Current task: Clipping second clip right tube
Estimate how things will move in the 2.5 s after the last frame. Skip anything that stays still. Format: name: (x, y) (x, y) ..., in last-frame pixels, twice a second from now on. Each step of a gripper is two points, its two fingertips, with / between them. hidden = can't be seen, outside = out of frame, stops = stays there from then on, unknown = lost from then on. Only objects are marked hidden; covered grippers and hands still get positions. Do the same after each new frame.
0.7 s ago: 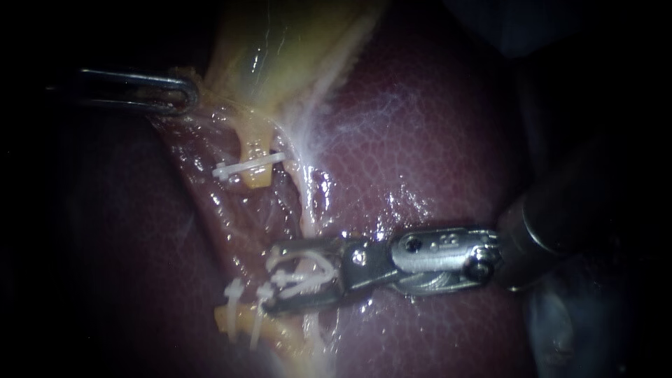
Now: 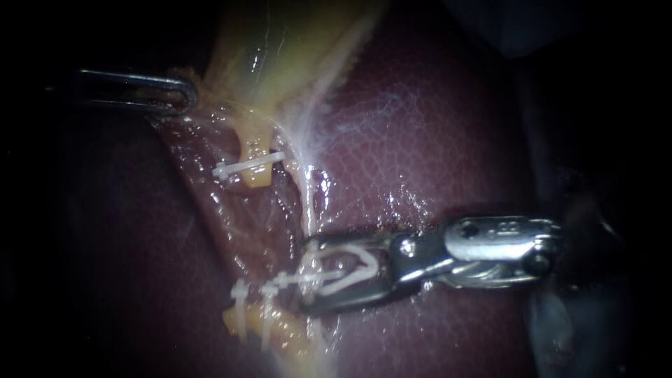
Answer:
white surgical clip: (340, 269) (351, 253) (338, 246) (307, 255) (303, 263) (304, 261)
right gripper: (308, 243)/(301, 306) (321, 230)/(313, 285) (311, 226)/(303, 272) (279, 237)/(269, 280) (267, 251)/(259, 287) (264, 258)/(259, 282)

